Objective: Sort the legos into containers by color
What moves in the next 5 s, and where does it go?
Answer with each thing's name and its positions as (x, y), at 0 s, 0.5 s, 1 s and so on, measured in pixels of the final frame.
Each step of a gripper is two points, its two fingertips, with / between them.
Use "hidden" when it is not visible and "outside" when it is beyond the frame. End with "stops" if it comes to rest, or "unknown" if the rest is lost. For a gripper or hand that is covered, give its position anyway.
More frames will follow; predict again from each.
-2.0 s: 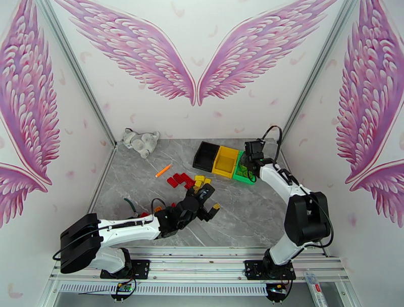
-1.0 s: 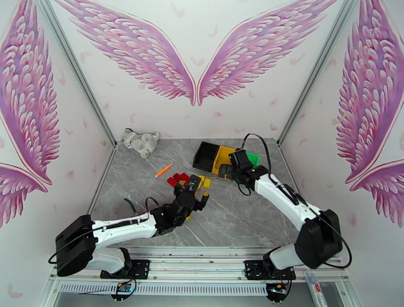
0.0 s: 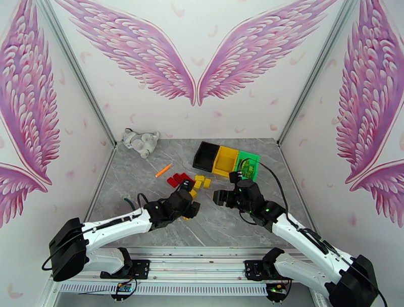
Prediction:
yellow lego brick: (187, 217) hidden hidden hidden hidden hidden hidden hidden (223, 164) stops
left gripper: (181, 195)/(198, 205) (186, 208)/(195, 216) (187, 213)/(191, 220) (193, 199)/(198, 204) (201, 184)/(206, 186) (214, 163)/(219, 165) (222, 154)/(227, 156) (214, 167)/(220, 170) (198, 187)/(205, 189) (192, 196)/(202, 199) (191, 194)/(202, 199)
right gripper: (215, 202)/(216, 193) (215, 202)/(216, 193) (215, 203)/(216, 193) (218, 200)/(220, 190) (222, 198)/(224, 188) (226, 197)/(228, 187) (229, 196)/(230, 187) (226, 198)/(227, 189) (220, 201)/(221, 191) (217, 202)/(218, 192) (217, 202)/(218, 192)

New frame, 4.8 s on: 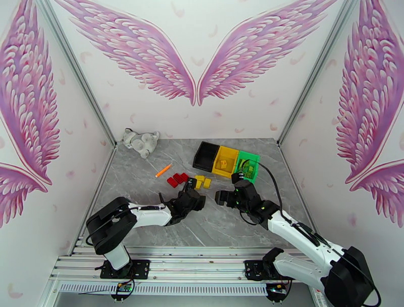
left gripper: (193, 196)/(204, 200) (189, 191)/(199, 196) (190, 192)/(198, 196) (198, 188)/(204, 191) (213, 168)/(219, 171) (219, 161)/(224, 163) (215, 168)/(220, 171) (194, 170)/(204, 174) (148, 165)/(166, 171) (118, 171)/(140, 174) (118, 169)/(140, 172)
right gripper: (217, 202)/(218, 193) (217, 202)/(218, 192) (217, 202)/(218, 192) (218, 201)/(219, 192) (224, 198)/(226, 189) (226, 197)/(227, 188) (223, 199)/(225, 190) (213, 205)/(213, 195) (190, 216)/(187, 207) (158, 225)/(154, 215) (154, 221)/(150, 212)

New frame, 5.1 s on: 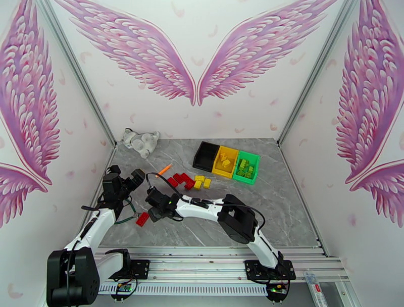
left gripper: (118, 169)/(140, 172) (122, 168)/(145, 173) (158, 170)/(179, 178) (170, 175)/(190, 183) (182, 181)/(202, 188) (175, 175)/(193, 181) (169, 169)/(185, 174) (168, 167)/(184, 171) (172, 170)/(188, 174) (179, 174)/(195, 178) (183, 174)/(199, 179)
right gripper: (153, 220)/(149, 211) (161, 216)/(157, 209) (205, 168)/(205, 161) (212, 165)/(212, 158) (219, 162)/(220, 155) (211, 173)/(211, 165) (203, 184)/(203, 175) (202, 186)/(202, 177) (205, 187)/(206, 179) (215, 175)/(216, 168) (223, 160)/(224, 153)

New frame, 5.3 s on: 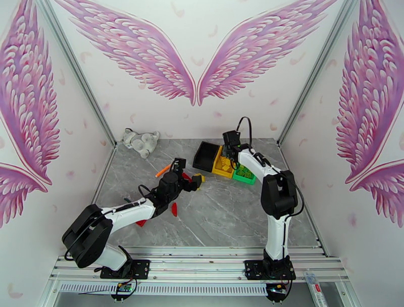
left gripper: (183, 172)/(199, 178) (174, 169)/(190, 172) (163, 170)/(179, 170) (160, 172)/(175, 172) (154, 177)/(169, 175) (151, 180)/(168, 178) (169, 175)/(185, 176) (181, 171)/(197, 174) (172, 168)/(189, 171) (165, 169)/(182, 169) (164, 169)/(181, 169)
right gripper: (223, 156)/(224, 148) (213, 167)/(213, 158) (196, 189)/(195, 179) (192, 196)/(191, 187) (191, 192)/(191, 183) (195, 190)/(196, 183) (208, 174)/(209, 166) (217, 161)/(218, 154) (204, 167)/(205, 158) (189, 174)/(187, 165) (189, 176)/(187, 167)

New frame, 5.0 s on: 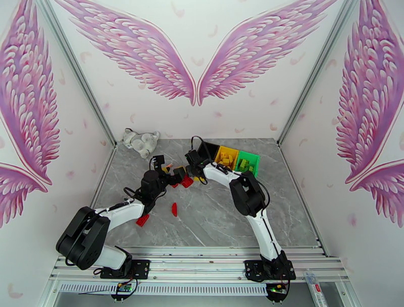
yellow lego brick: (198, 178) (200, 184) (202, 190) (205, 196) hidden hidden hidden (225, 166) stops
left gripper: (164, 169)/(181, 169) (165, 169)/(181, 169) (165, 169)/(181, 170) (165, 169)/(182, 170) (165, 170)/(181, 170) (163, 172)/(180, 172) (160, 175)/(177, 175) (157, 178)/(175, 178) (144, 186)/(163, 184) (135, 193)/(154, 189) (135, 195)/(153, 191)
right gripper: (189, 176)/(187, 167) (192, 183)/(190, 174) (194, 190)/(193, 181) (197, 197)/(196, 188) (198, 199)/(196, 191) (198, 197)/(197, 190) (199, 190)/(199, 182) (200, 184)/(200, 175) (185, 200)/(183, 191) (173, 216)/(170, 207) (173, 218)/(171, 209)

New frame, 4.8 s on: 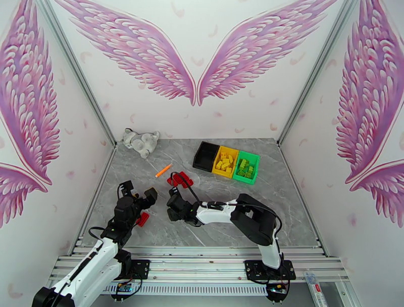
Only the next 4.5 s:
left gripper: (134, 195)/(152, 191) (136, 194)/(154, 190) (159, 184)/(177, 184) (171, 177)/(187, 179) (172, 173)/(187, 175) (165, 174)/(181, 174) (156, 178)/(173, 178) (151, 182)/(168, 181) (146, 186)/(163, 185) (143, 189)/(160, 187)
right gripper: (171, 220)/(169, 210) (176, 215)/(174, 208) (193, 184)/(192, 176) (199, 165)/(200, 158) (198, 159)/(199, 152) (193, 167)/(193, 158) (186, 178)/(185, 169) (185, 182)/(184, 173) (184, 186)/(183, 178) (183, 188)/(182, 180)

